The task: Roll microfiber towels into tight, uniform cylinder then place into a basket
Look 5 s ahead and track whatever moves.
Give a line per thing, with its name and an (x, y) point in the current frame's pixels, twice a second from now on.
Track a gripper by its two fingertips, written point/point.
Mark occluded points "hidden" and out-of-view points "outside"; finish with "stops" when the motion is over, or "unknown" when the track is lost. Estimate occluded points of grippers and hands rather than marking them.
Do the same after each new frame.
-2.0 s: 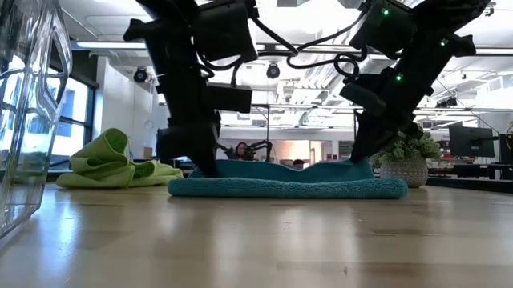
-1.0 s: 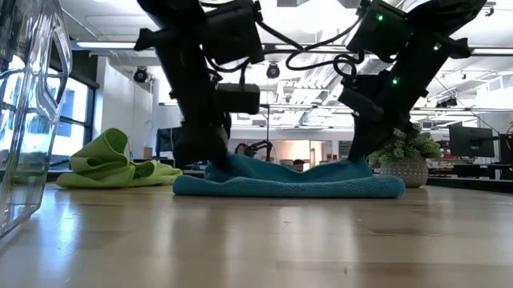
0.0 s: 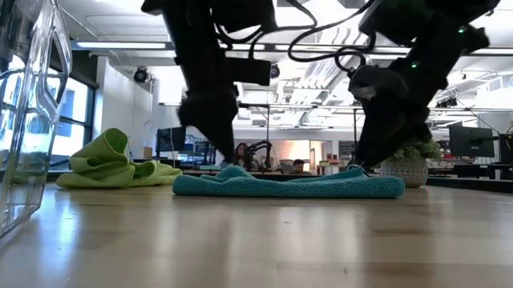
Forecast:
teal microfiber towel: (289, 185) (282, 186) (277, 187) (277, 187) (267, 190) (270, 193) (273, 196) (274, 196) (274, 193) (292, 191) (311, 191)
left gripper: (229, 163)/(232, 162) (192, 193)/(198, 190) (204, 181)/(211, 178) (224, 162)/(228, 160) (182, 190)/(188, 188) (187, 178)/(199, 175) (191, 166)/(210, 161) (206, 159)/(233, 149) (229, 151)/(244, 135) (240, 154)/(255, 143) (254, 164)/(272, 156)
right gripper: (365, 169)/(356, 164) (375, 190)/(370, 188) (363, 183)/(359, 180) (344, 164)/(333, 157) (344, 189)/(337, 186) (350, 178)/(341, 175) (357, 168)/(345, 164) (376, 203)/(346, 185) (346, 198)/(327, 181) (356, 182)/(338, 173) (390, 176)/(364, 168)

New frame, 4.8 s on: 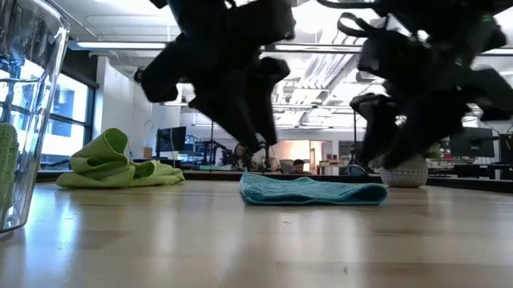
teal microfiber towel: (311, 191) (311, 191) (311, 192) (310, 193) (311, 193) (307, 185) (302, 182) (297, 181) (296, 184) (295, 187) (295, 189)
left gripper: (256, 152)/(273, 145) (250, 182)/(271, 173) (246, 206)/(268, 195) (247, 206)/(264, 195) (252, 206)/(261, 199) (260, 181)/(265, 177) (257, 173)/(262, 170) (253, 171)/(258, 169) (250, 171)/(255, 169) (247, 171)/(252, 169) (245, 179)/(251, 176)
right gripper: (385, 168)/(360, 163) (399, 188)/(369, 175) (418, 202)/(381, 186) (384, 204)/(358, 186) (378, 205)/(370, 195) (369, 179)/(365, 171) (358, 176)/(354, 169) (349, 180)/(345, 174) (347, 184)/(341, 178) (344, 187)/(337, 183) (343, 190)/(335, 186)

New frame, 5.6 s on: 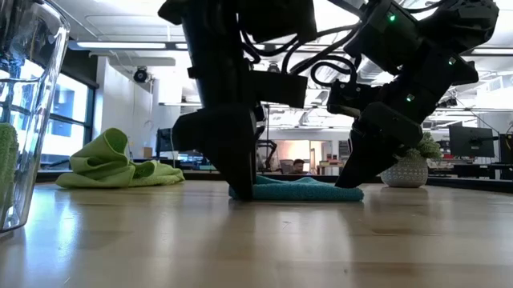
left gripper: (245, 201)/(252, 195) (246, 201)/(252, 196) (246, 202)/(252, 196) (241, 198)/(247, 193) (239, 181)/(245, 178) (243, 176)/(248, 173) (245, 183)/(250, 179) (247, 189)/(252, 186) stops
right gripper: (343, 190)/(335, 186) (357, 172)/(347, 167) (363, 186)/(349, 174) (359, 204)/(351, 191) (370, 202)/(365, 194) (367, 194)/(360, 187) (379, 175)/(367, 174) (391, 157)/(374, 161) (383, 173)/(357, 166) (361, 192)/(346, 178) (350, 201)/(342, 183)

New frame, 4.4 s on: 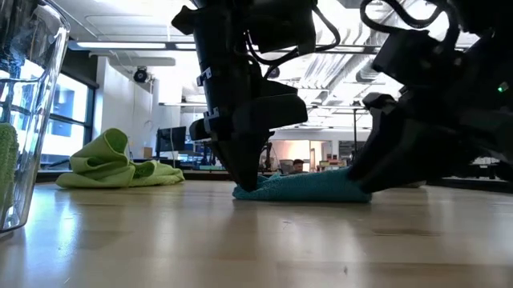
teal microfiber towel: (304, 187) (300, 189) (301, 188) (303, 186) (300, 185) (292, 185) stops
left gripper: (248, 192)/(253, 189) (248, 192)/(253, 189) (246, 179)/(252, 176) (209, 158)/(216, 155) (201, 124)/(206, 120) (218, 132)/(222, 127) (240, 171)/(247, 163) (248, 176)/(255, 168) (252, 172)/(258, 165) (256, 169)/(261, 163) (253, 176)/(262, 165)
right gripper: (363, 191)/(347, 178) (350, 201)/(341, 182) (351, 201)/(345, 190) (352, 200)/(348, 193) (346, 198)/(341, 191) (331, 193)/(325, 187) (327, 192)/(321, 186) stops

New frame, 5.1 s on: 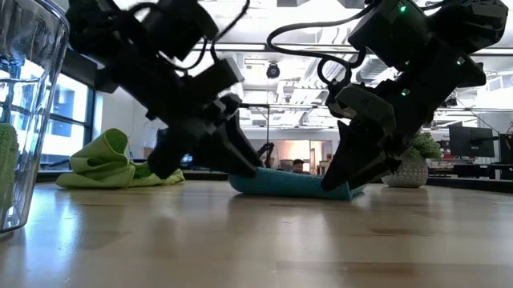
left gripper: (252, 178)/(262, 166) (254, 194)/(258, 184) (250, 188)/(255, 181) (255, 181)/(260, 177) (258, 184)/(263, 180) (258, 186)/(263, 183) (258, 186)/(263, 183) (263, 180)/(268, 176) (261, 176)/(267, 169) (250, 175)/(259, 166) (242, 177)/(253, 167)
right gripper: (327, 191)/(321, 186) (325, 191)/(319, 186) (338, 171)/(334, 167) (366, 162)/(349, 154) (359, 181)/(343, 167) (344, 188)/(332, 171) (342, 192)/(331, 175) (344, 200)/(336, 184) (341, 199)/(335, 187) (336, 197)/(331, 188) (336, 190)/(330, 184)

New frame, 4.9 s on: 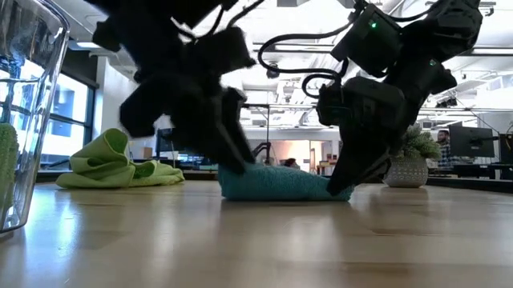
left gripper: (241, 174)/(253, 164) (243, 185)/(252, 177) (245, 196)/(252, 190) (242, 195)/(248, 190) (243, 195)/(250, 190) (231, 175)/(237, 170) (217, 152)/(225, 149) (218, 172)/(235, 166) (235, 190)/(247, 181) (235, 195)/(244, 187) (228, 192)/(235, 187)
right gripper: (333, 195)/(327, 189) (347, 172)/(342, 166) (362, 148)/(357, 144) (368, 175)/(352, 164) (355, 203)/(339, 175) (345, 204)/(333, 184) (336, 200)/(330, 193) (335, 199)/(329, 192) (334, 199)/(328, 192) (354, 160)/(347, 154) (382, 111)/(371, 107)

